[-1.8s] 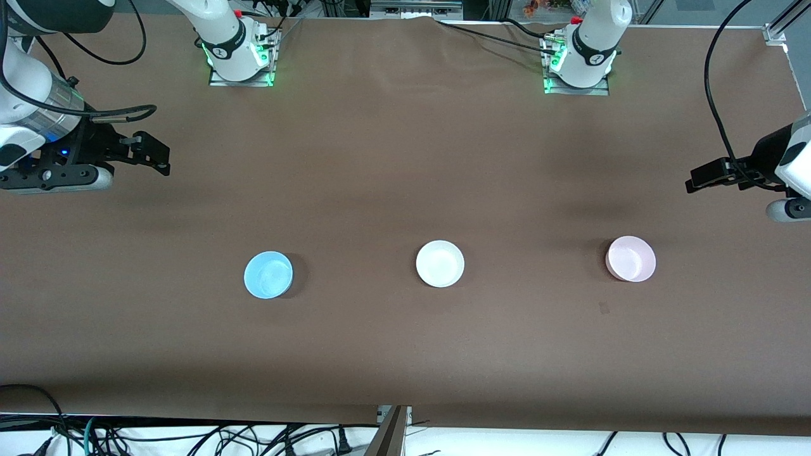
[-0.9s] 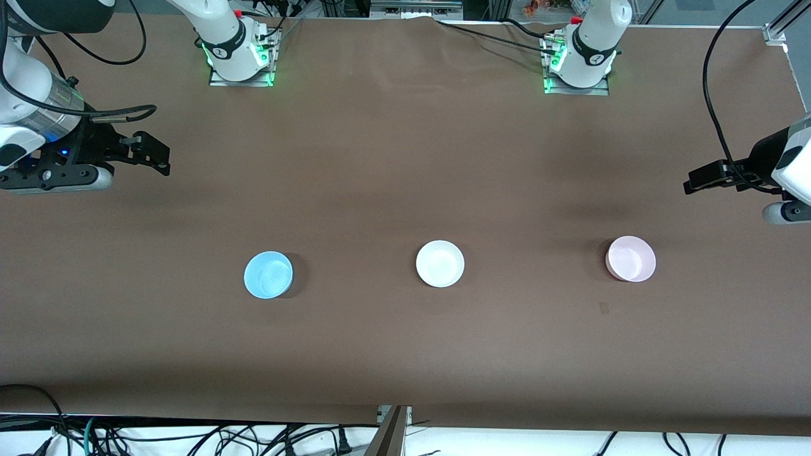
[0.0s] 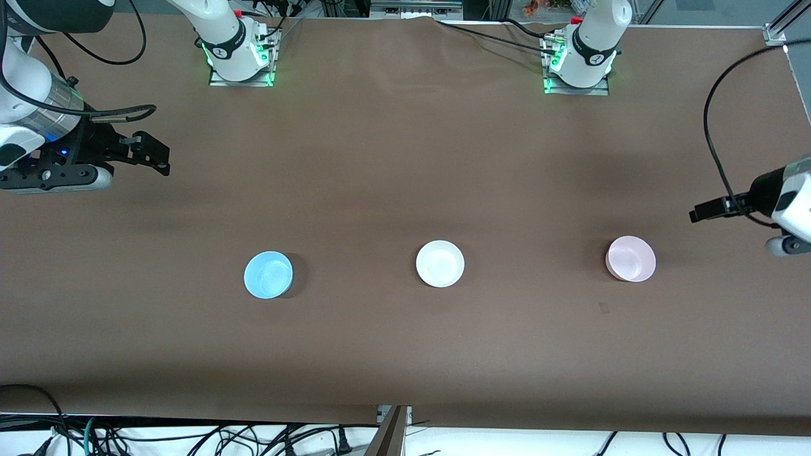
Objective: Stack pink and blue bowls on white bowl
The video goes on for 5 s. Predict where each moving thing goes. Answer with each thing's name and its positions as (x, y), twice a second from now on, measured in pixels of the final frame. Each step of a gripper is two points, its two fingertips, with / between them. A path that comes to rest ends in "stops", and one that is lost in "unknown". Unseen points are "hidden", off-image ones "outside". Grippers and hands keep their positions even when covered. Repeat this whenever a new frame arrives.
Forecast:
pink bowl: (631, 258) (631, 258) (631, 258) (631, 258) (631, 258) (615, 266) (593, 277) (527, 270) (465, 262) (453, 264) (442, 266)
robot's left gripper: (692, 218)/(735, 211) (675, 246)/(712, 242) (647, 257)/(677, 255) (641, 251)/(667, 251) (641, 255)/(662, 255) (647, 257)/(649, 257) (630, 274)/(631, 274) (538, 272)/(539, 272) (473, 258)/(474, 258) (461, 264)/(462, 264) (462, 265)/(463, 265)

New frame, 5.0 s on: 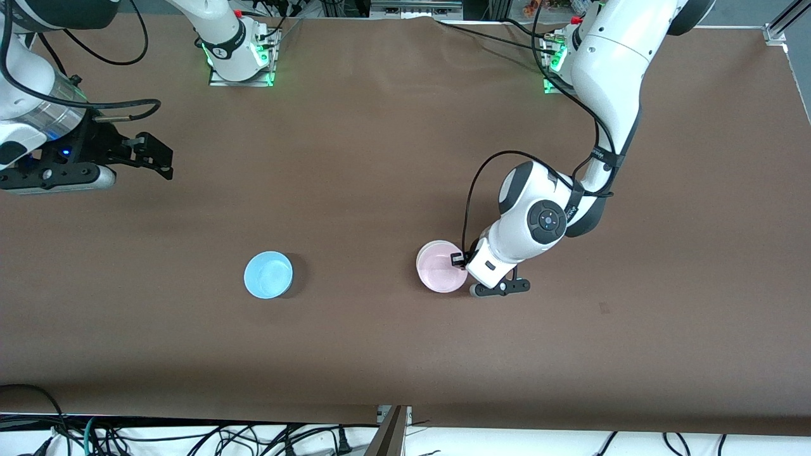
blue bowl: (269, 275) (269, 275) (269, 275) (269, 275) (269, 272) (269, 269) (311, 261) (372, 250) (433, 242) (439, 254) (443, 261)
robot's left gripper: (462, 265)/(463, 265) (462, 261)/(463, 261) (462, 260)/(463, 260) (462, 258)/(463, 258) (459, 258)/(466, 258) (464, 262)/(494, 257) (599, 255)/(639, 243) (689, 204)/(736, 195) (683, 192)/(731, 183) stops
robot's right gripper: (117, 179)/(169, 175) (147, 198)/(195, 194) (196, 247)/(238, 242) (229, 274)/(264, 270) (226, 275)/(250, 271) (241, 273)/(249, 272) (261, 272)/(261, 272) (353, 244)/(353, 244) (410, 238)/(411, 238) (420, 250)/(420, 250) (421, 255)/(421, 255)

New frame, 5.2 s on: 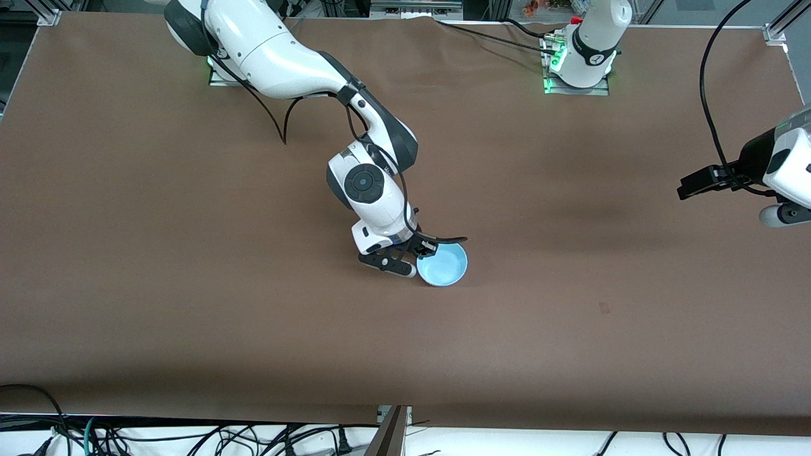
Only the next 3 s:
robot's right gripper: (420, 256)/(421, 256) (419, 254)/(423, 255) (403, 252)/(426, 259) (309, 263)/(346, 274) (174, 217)/(218, 225) (122, 168)/(167, 175) (119, 169)/(165, 176)

